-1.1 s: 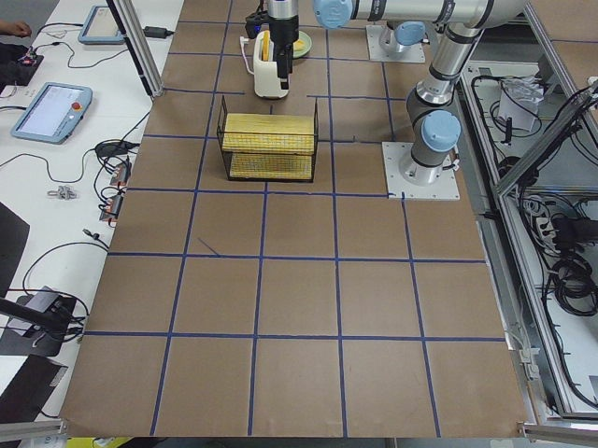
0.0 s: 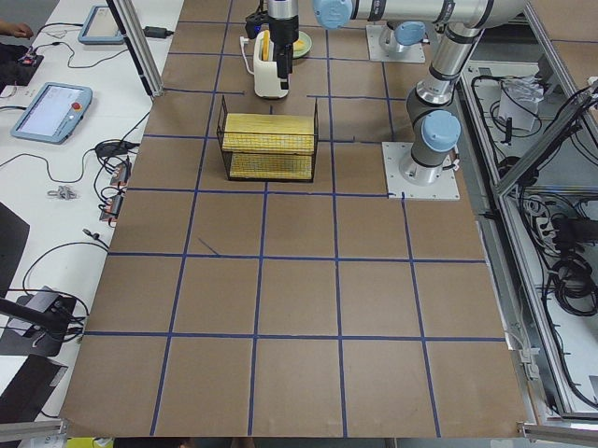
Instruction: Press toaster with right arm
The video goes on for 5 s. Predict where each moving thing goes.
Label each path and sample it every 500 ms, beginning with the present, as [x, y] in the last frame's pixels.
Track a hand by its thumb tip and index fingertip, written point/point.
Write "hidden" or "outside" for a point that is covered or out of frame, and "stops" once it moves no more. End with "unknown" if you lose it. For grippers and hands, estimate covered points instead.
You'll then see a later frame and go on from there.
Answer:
human hand: [24, 37]/[32, 35] [25, 38]/[33, 36] [25, 40]/[32, 39] [25, 41]/[31, 42] stops

